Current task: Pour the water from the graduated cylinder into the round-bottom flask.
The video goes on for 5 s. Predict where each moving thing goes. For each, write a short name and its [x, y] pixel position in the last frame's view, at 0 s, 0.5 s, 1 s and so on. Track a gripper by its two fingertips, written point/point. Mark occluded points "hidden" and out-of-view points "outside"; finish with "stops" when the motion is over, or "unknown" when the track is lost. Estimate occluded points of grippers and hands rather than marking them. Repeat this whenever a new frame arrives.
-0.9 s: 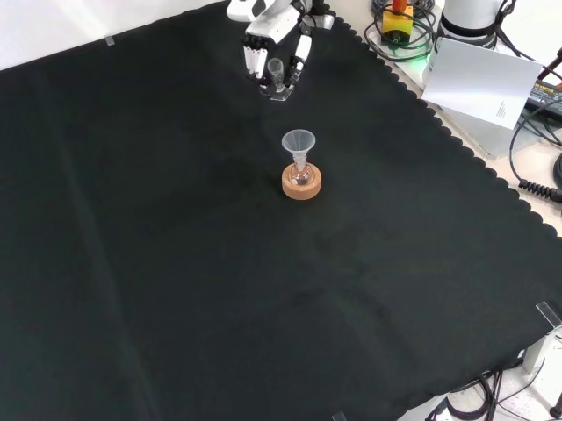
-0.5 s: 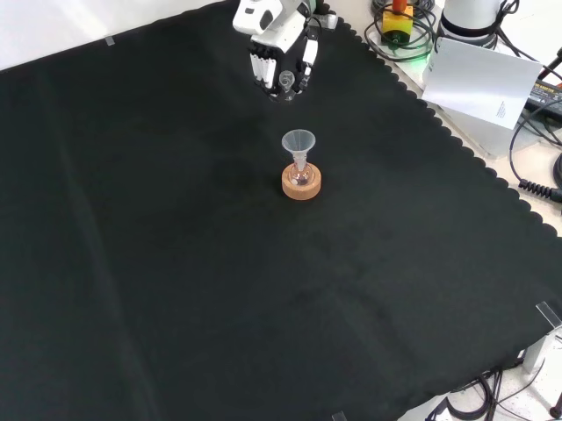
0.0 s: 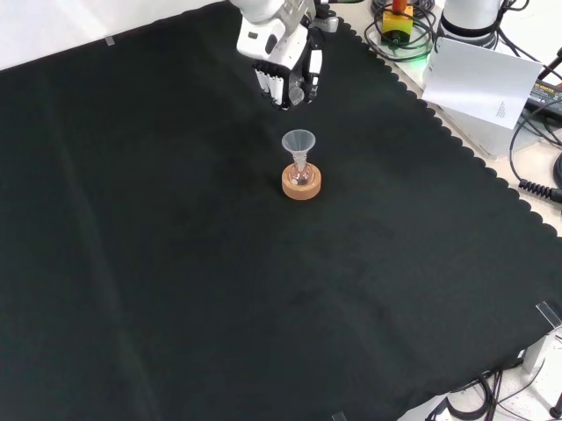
clear graduated cylinder: [292, 92] [295, 96] [299, 100] stops
robot gripper: [284, 105]/[308, 98] [286, 109]/[311, 99] [288, 113]/[313, 99] [289, 117]/[314, 100] [285, 115]/[310, 99] [284, 115]/[309, 98] [284, 114]/[309, 96] stops

